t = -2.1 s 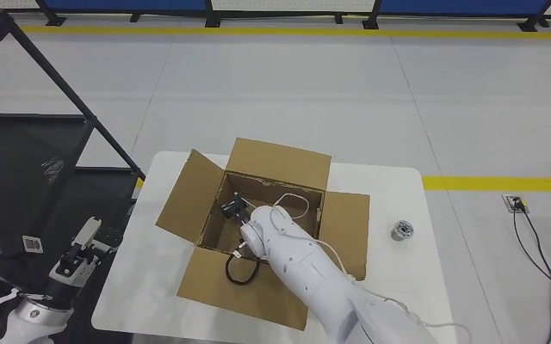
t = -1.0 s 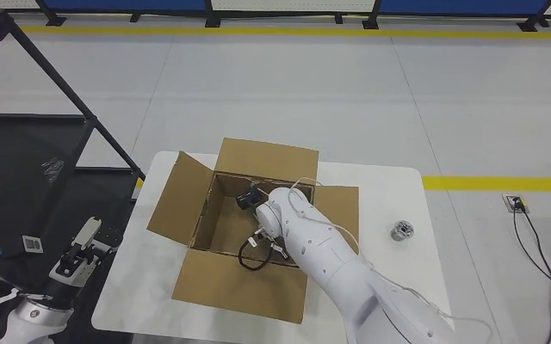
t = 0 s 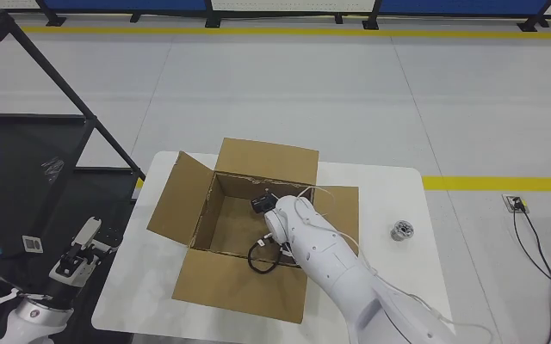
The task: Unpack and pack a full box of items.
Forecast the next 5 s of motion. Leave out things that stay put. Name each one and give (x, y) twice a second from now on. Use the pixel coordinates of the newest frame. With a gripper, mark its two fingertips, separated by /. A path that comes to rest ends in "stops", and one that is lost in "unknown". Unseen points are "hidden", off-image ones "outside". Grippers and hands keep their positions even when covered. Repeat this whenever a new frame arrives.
metal rod: (274, 234) (274, 234) (264, 228) (256, 221) (304, 218) (378, 249) (400, 262) (413, 260) (408, 257) stops
robot's left gripper: (113, 230)/(93, 220) (113, 230)/(93, 220) (113, 230)/(93, 220) (113, 230)/(93, 220) (113, 230)/(93, 220) (113, 230)/(93, 220) (113, 230)/(93, 220) (113, 230)/(93, 220) (113, 230)/(93, 220) (113, 229)/(93, 220) (100, 237)/(89, 223)
robot's right gripper: (274, 239)/(287, 233) (279, 240)/(281, 238) (262, 229)/(263, 229) (244, 218)/(245, 217) (306, 214)/(307, 213) (385, 243)/(386, 243) (402, 261)/(403, 262) (411, 260)/(413, 261) (406, 257)/(407, 258) (394, 250)/(411, 261) (410, 226)/(436, 247)

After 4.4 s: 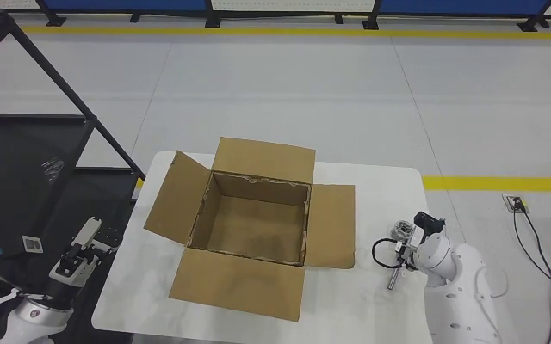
robot's left gripper: (113, 230)/(93, 220) (101, 233)/(87, 220) (102, 244)/(97, 231) (132, 246)/(128, 222) (169, 247)/(182, 225) (177, 254)/(194, 234) (174, 259)/(192, 240) (155, 259)/(167, 238) (150, 261)/(160, 241) stops
robot's right gripper: (396, 252)/(409, 260) (406, 233)/(430, 250) (408, 216)/(443, 251) (379, 210)/(411, 234) (383, 222)/(410, 241) (375, 227)/(401, 241) (359, 225)/(388, 238) (339, 197)/(373, 213) (313, 198)/(351, 208) (346, 203)/(386, 217) (374, 215)/(413, 234)

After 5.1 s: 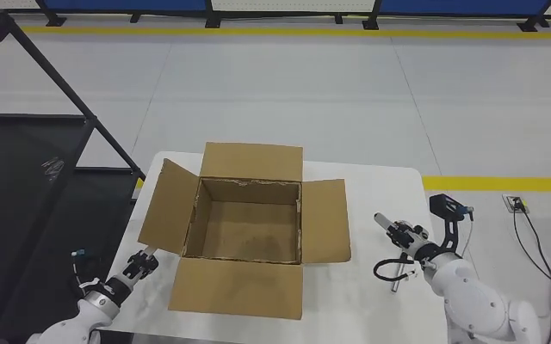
metal rod: (405, 259) (405, 259) (405, 259) (405, 259) (405, 259) (404, 259) (411, 250) (402, 214) (369, 180) hidden hidden
robot's left gripper: (150, 257)/(159, 238) (132, 256)/(138, 236) (113, 254)/(112, 234) (119, 249)/(121, 229) (117, 249)/(119, 228) (117, 248)/(118, 227) (116, 248)/(118, 227) (117, 249)/(118, 228) (114, 256)/(113, 237) (114, 263)/(111, 245) (114, 264)/(110, 246)
robot's right gripper: (374, 215)/(413, 234) (378, 228)/(431, 239) (386, 247)/(440, 255) (395, 253)/(419, 258) (397, 254)/(413, 258) (396, 255)/(410, 258) (406, 253)/(407, 254) (416, 209)/(418, 210) (316, 176)/(317, 176) (249, 198)/(250, 197) (246, 220)/(247, 219)

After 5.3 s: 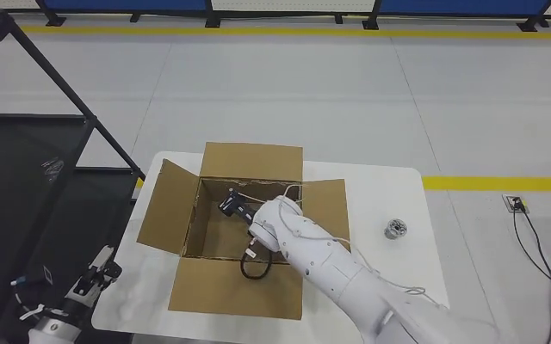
round metal part: (395, 229) (395, 229) (395, 229) (395, 229) (395, 229) (395, 229) (395, 229) (395, 229) (372, 226) (313, 219) (254, 212)
robot's left gripper: (112, 265)/(108, 247) (110, 265)/(106, 247) (111, 266)/(107, 248) (117, 262)/(116, 244) (123, 260)/(123, 241) (126, 260)/(127, 242) (131, 258)/(135, 240) (130, 258)/(133, 240) (131, 258)/(134, 240) (129, 260)/(130, 241) (123, 266)/(120, 248)
robot's right gripper: (255, 224)/(256, 223) (261, 231)/(262, 230) (249, 238)/(272, 216) (228, 231)/(253, 207) (246, 223)/(284, 196) (364, 198)/(422, 202) (378, 219)/(426, 234) (378, 220)/(416, 234) (388, 211)/(406, 218) (348, 180)/(370, 182) (247, 205)/(266, 197)

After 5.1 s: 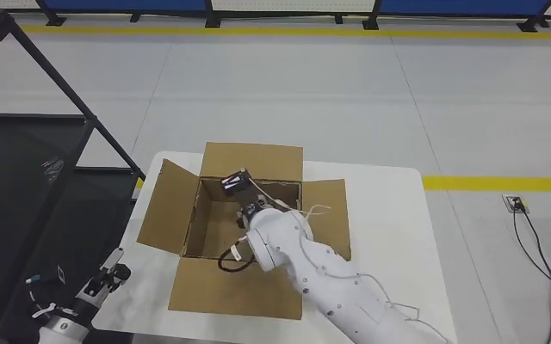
round metal part: (247, 219) hidden hidden hidden hidden hidden (247, 234) stops
robot's left gripper: (122, 267)/(119, 249) (118, 271)/(115, 253) (118, 271)/(115, 253) (115, 267)/(107, 251) (119, 262)/(113, 246) (120, 263)/(115, 247) (135, 240)/(122, 231) (170, 237)/(172, 229) (199, 242)/(211, 233) (208, 246)/(222, 236) (206, 245)/(219, 235)
robot's right gripper: (241, 213)/(259, 204) (237, 232)/(254, 223) (228, 239)/(261, 221) (202, 222)/(247, 200) (201, 220)/(254, 197) (214, 223)/(267, 199) (253, 192)/(302, 190) (324, 194)/(351, 208) (324, 194)/(348, 208) (292, 202)/(313, 202) (255, 198)/(284, 197)

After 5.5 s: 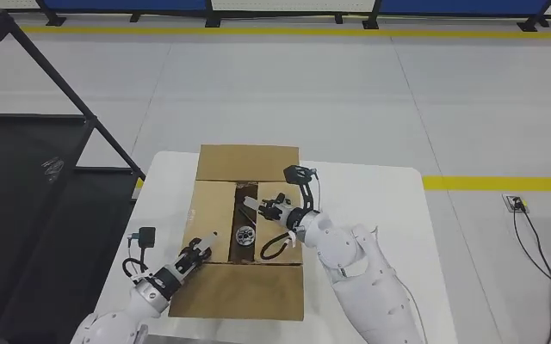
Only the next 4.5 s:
robot's left gripper: (204, 244)/(215, 233) (178, 239)/(183, 230) (158, 288)/(168, 278) (178, 312)/(183, 317) (187, 306)/(182, 311) (185, 286)/(179, 282) (187, 270)/(174, 261) (189, 251)/(183, 237) (197, 246)/(200, 232) (204, 246)/(211, 233)
robot's right gripper: (243, 200)/(278, 201) (239, 196)/(275, 195) (264, 172)/(299, 179) (281, 164)/(313, 178) (286, 153)/(309, 173) (289, 146)/(301, 168) (301, 142)/(302, 162) (296, 152)/(297, 164) (275, 168)/(291, 188) (264, 184)/(281, 206)

